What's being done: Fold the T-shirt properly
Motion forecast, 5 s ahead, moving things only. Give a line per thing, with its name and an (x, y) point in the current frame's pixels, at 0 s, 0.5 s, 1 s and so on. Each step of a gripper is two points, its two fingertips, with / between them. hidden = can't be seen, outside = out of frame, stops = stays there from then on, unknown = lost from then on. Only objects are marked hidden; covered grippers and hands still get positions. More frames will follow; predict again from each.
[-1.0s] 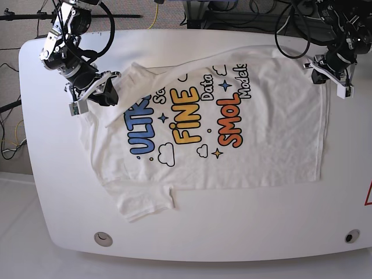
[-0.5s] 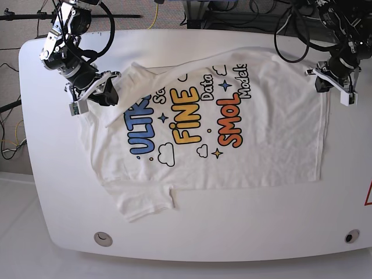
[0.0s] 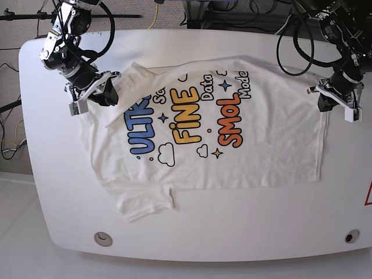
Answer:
white printed T-shirt: (205, 131) (203, 134) (206, 136) (207, 136) (208, 137) (208, 137) (208, 137) (208, 137) (208, 136) (207, 136) (208, 139)
robot's left gripper: (324, 111)/(324, 111) (335, 123)/(335, 123) (342, 117)/(342, 117) (346, 115)/(346, 115) (337, 120)/(336, 120) (335, 113)/(334, 113) (335, 114)/(335, 114) (349, 118)/(329, 124) (365, 123)/(341, 128) (361, 101)/(339, 106) (347, 98)/(327, 104)
robot's right gripper: (116, 104)/(110, 105) (116, 104)/(110, 105) (116, 104)/(110, 105) (116, 104)/(111, 105) (116, 104)/(111, 105) (116, 104)/(110, 105) (116, 104)/(110, 105) (116, 104)/(110, 105) (116, 98)/(96, 102) (118, 88)/(98, 91) (118, 95)/(100, 96)

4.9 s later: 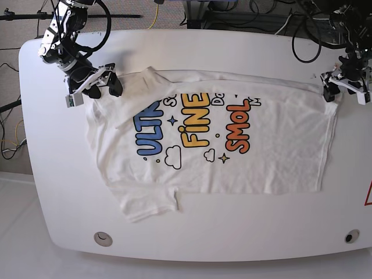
white printed T-shirt: (208, 139) (208, 140) (199, 139) (199, 139) (199, 139) (199, 139) (198, 138) (196, 135) (191, 127) (193, 119) (194, 112)
robot's left gripper: (351, 94)/(331, 100) (341, 106)/(319, 110) (334, 108)/(315, 109) (330, 108)/(315, 108) (322, 107)/(320, 107) (322, 107)/(320, 107) (322, 107)/(320, 107) (321, 102)/(319, 102) (318, 92)/(317, 92) (320, 83)/(318, 83) (325, 72)/(323, 72)
robot's right gripper: (118, 93)/(100, 95) (115, 95)/(97, 96) (104, 93)/(91, 93) (96, 94)/(82, 95) (88, 98)/(71, 98) (89, 93)/(74, 92) (83, 92)/(82, 92) (75, 85)/(73, 85) (71, 75)/(70, 75) (71, 69)/(70, 69) (71, 63)/(69, 63)

